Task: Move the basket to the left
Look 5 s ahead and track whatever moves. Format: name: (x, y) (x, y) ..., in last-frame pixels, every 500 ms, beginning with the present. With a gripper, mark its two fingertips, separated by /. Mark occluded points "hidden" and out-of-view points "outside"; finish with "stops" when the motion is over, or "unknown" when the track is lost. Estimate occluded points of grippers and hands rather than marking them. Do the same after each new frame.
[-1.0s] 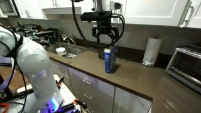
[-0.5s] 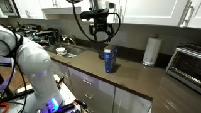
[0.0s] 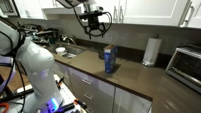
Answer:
black wire mesh basket: (104, 53) (104, 53) (104, 53) (104, 53) (104, 53) (104, 53) (104, 53) (103, 53) (101, 54) (100, 54) (96, 55)
gripper: (103, 38)/(92, 39) (102, 36)/(93, 38) (101, 40)/(92, 42) (99, 41)/(91, 43) (99, 43)/(91, 45) (95, 48)/(88, 51) (95, 47)/(89, 51) (99, 49)/(93, 53) (98, 54)/(94, 56) (95, 55)/(94, 56) (91, 55)/(91, 55)

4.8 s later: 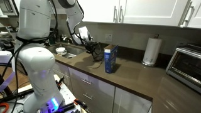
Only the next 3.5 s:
black wire mesh basket: (98, 55) (93, 55) (88, 55) (84, 55) (81, 54) stops
gripper: (93, 55)/(93, 55) (88, 55)/(88, 56) (83, 56)/(83, 56) (78, 55)/(78, 55) (75, 56)/(75, 56) (74, 54)/(70, 56) (76, 50)/(70, 54) (81, 45)/(75, 49)

